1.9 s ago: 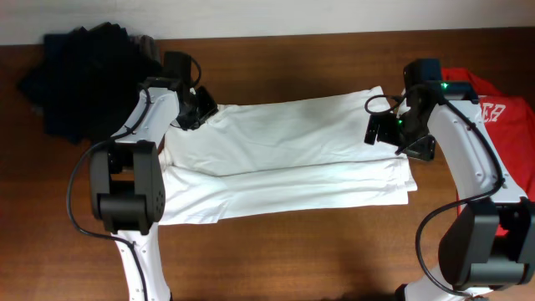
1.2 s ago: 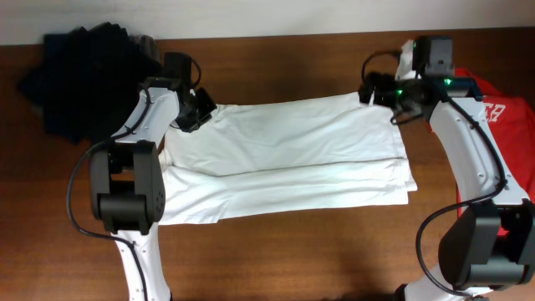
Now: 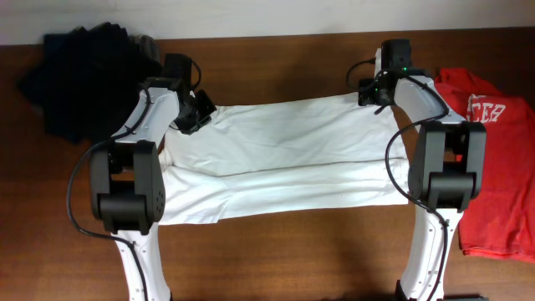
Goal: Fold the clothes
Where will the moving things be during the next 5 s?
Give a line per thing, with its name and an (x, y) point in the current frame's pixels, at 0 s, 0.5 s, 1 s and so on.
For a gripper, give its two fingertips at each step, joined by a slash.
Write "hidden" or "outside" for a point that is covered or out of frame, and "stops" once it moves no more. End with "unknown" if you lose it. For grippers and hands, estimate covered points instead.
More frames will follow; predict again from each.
white t-shirt: (284, 159) (284, 159) (289, 159) (291, 161) (293, 164) (292, 171) (291, 174) (290, 177) (287, 180) stops
robot's left gripper: (210, 119)/(210, 119) (210, 119)/(210, 119) (208, 119)/(208, 119) (213, 134)/(213, 134) (212, 151)/(212, 151) (205, 173)/(205, 173) (202, 174)/(202, 174) (199, 176)/(199, 176) (191, 182)/(191, 182) (200, 196)/(200, 196) (184, 185)/(223, 176)
robot's right gripper: (365, 95)/(385, 95) (377, 96)/(377, 96) (393, 102)/(393, 102) (404, 98)/(405, 98) (408, 105)/(408, 105) (415, 127)/(415, 127) (419, 144)/(420, 144) (427, 133)/(428, 134) (414, 156)/(415, 156) (421, 160)/(421, 160) (403, 155)/(442, 167)

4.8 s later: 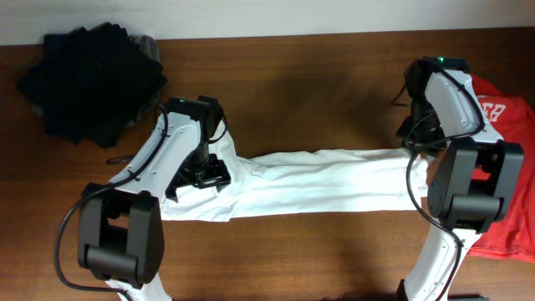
robot's left gripper: (178, 201)/(218, 192) (190, 169)/(217, 162) (201, 185)/(223, 180) (211, 179)/(225, 176) (208, 179)/(210, 178) (190, 175)/(220, 169) (204, 178)/(217, 175) (207, 183)/(207, 183) (200, 184)/(200, 184) (194, 190)/(194, 190) (175, 202)/(202, 196)
robot's right gripper: (412, 157)/(434, 164) (400, 155)/(439, 166) (399, 154)/(438, 166) (399, 153)/(437, 165) (395, 152)/(434, 165) (374, 151)/(413, 161) (365, 141)/(407, 151) (372, 139)/(419, 151) (363, 159)/(405, 170) (357, 170)/(398, 181) (357, 170)/(398, 181)

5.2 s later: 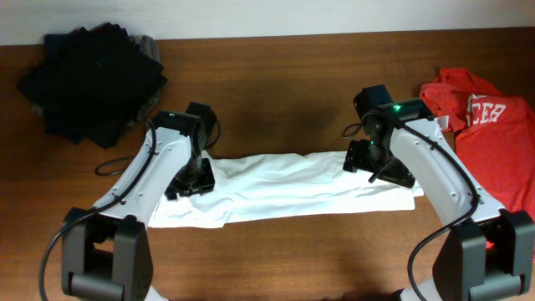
white t-shirt: (280, 186) (280, 186) (280, 186) (274, 186) (275, 186) (275, 186) (250, 187) (231, 190) (226, 191) stops
robot's left gripper: (180, 198)/(199, 194) (211, 177)/(211, 177) (196, 191)/(196, 191) (148, 205)/(148, 205) (147, 178)/(147, 178) (210, 193)/(210, 193) (177, 202)/(177, 202) (161, 205)/(161, 205) (159, 206)/(159, 206) (143, 213)/(143, 213) (138, 203)/(138, 203)
robot's right gripper: (357, 170)/(398, 181) (356, 164)/(356, 164) (344, 183)/(345, 183) (345, 183)/(345, 183) (354, 160)/(386, 165) (393, 180)/(393, 180) (375, 179)/(394, 185) (344, 182)/(345, 182) (344, 204)/(344, 204) (369, 202)/(370, 202) (355, 179)/(355, 179)

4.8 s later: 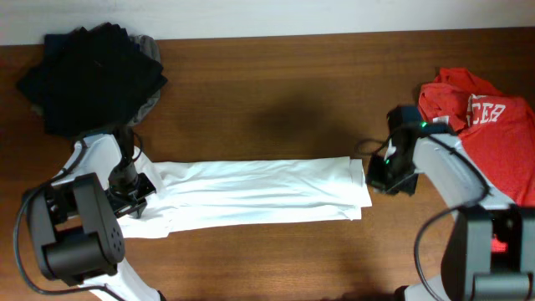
white t-shirt: (224, 192) (224, 192) (223, 193) (220, 193) (217, 194) (216, 195) (215, 195) (220, 196) (231, 197) stops
robot's left gripper: (139, 217)/(139, 217) (157, 207)/(157, 207) (158, 213)/(158, 213) (131, 221)/(131, 221) (116, 213)/(149, 184) (133, 217)/(166, 189) stops
robot's right gripper: (376, 186)/(376, 186) (323, 204)/(324, 204) (341, 217)/(342, 217) (370, 188)/(371, 188) (370, 155)/(405, 167) (342, 184)/(372, 191) (329, 200)/(339, 203) (366, 200)/(366, 201) (360, 176)/(361, 176) (312, 187)/(312, 187) (282, 194)/(286, 192)

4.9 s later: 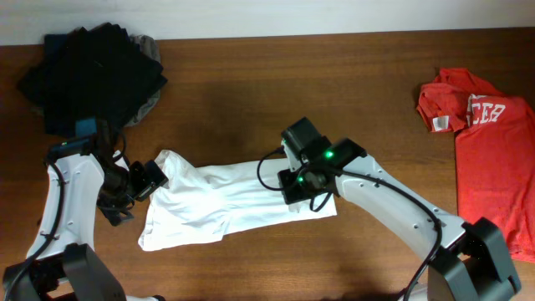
white t-shirt: (232, 199) (232, 199) (232, 199) (230, 200) (229, 201) (229, 201) (229, 201) (229, 201) (222, 199) (214, 197) (221, 194)
robot's left gripper: (135, 216)/(168, 188) (135, 216)/(168, 188) (135, 216)/(168, 188) (135, 216)/(168, 188) (132, 216)/(165, 189) (120, 197)/(155, 174) (132, 200)/(163, 181) (144, 204)/(169, 185) (182, 199)/(192, 191) (167, 199)/(168, 199) (190, 177)/(191, 176)
robot's right gripper: (286, 192)/(287, 192) (269, 203)/(294, 197) (291, 188)/(292, 188) (269, 214)/(269, 214) (280, 191)/(304, 186) (389, 151)/(425, 171) (411, 151)/(443, 177) stops

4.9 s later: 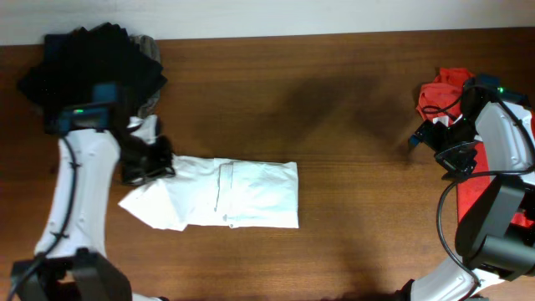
white t-shirt: (216, 193) (244, 196) (261, 197) (262, 194) stops
robot's left gripper: (177, 175)/(177, 175) (255, 176)/(255, 176) (283, 189)/(293, 189) (273, 183)/(314, 181) (254, 198)/(293, 200) (296, 206)/(324, 211) (298, 217)/(331, 226) (248, 214)/(288, 215) (282, 213)/(292, 213) (301, 225)/(337, 236) (251, 161)/(285, 156)

